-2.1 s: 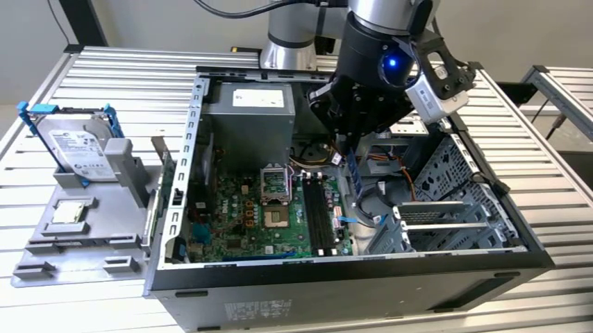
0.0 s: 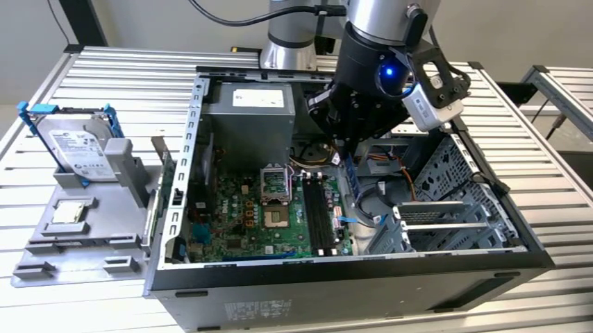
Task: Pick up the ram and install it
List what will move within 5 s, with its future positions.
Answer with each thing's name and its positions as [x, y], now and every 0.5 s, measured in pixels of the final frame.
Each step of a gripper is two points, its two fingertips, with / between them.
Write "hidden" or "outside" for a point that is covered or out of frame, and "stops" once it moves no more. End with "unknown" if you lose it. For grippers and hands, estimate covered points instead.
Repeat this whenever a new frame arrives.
blue RAM stick: [351, 176] [350, 178] [349, 180] [348, 182] [347, 186] [345, 189] [344, 192] [342, 195] [341, 198] stops
black robot gripper: [343, 160]/[350, 160] [342, 163]/[350, 163] [342, 165]/[349, 165] [341, 167]/[348, 167] [340, 172]/[347, 172] [339, 176]/[346, 176] [338, 179]/[345, 179] [336, 182]/[343, 182] [335, 185]/[342, 185] [335, 187]/[341, 187] [333, 189]/[340, 189]

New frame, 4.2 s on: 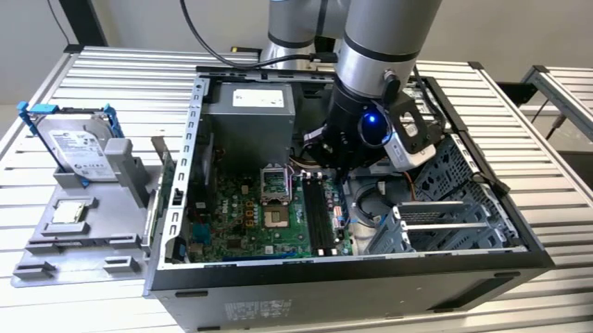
blue RAM stick: [341, 198] [340, 201] [338, 203] [336, 205] [334, 208] [333, 209] stops
black robot gripper: [335, 185]/[342, 185] [334, 188]/[341, 188] [333, 190]/[339, 190] [331, 193]/[337, 193] [329, 196]/[336, 196] [328, 198]/[335, 198] stops

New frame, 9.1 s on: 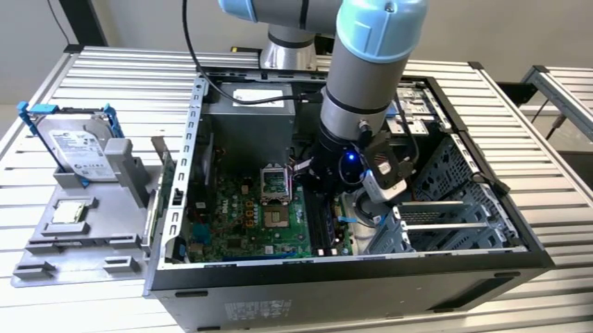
black robot gripper: [322, 204]/[329, 204] [321, 204]/[330, 204] [320, 204]/[332, 204] [319, 204]/[333, 204] [320, 201]/[335, 201] [321, 196]/[336, 196] [323, 191]/[338, 191] [326, 190]/[336, 190] stops

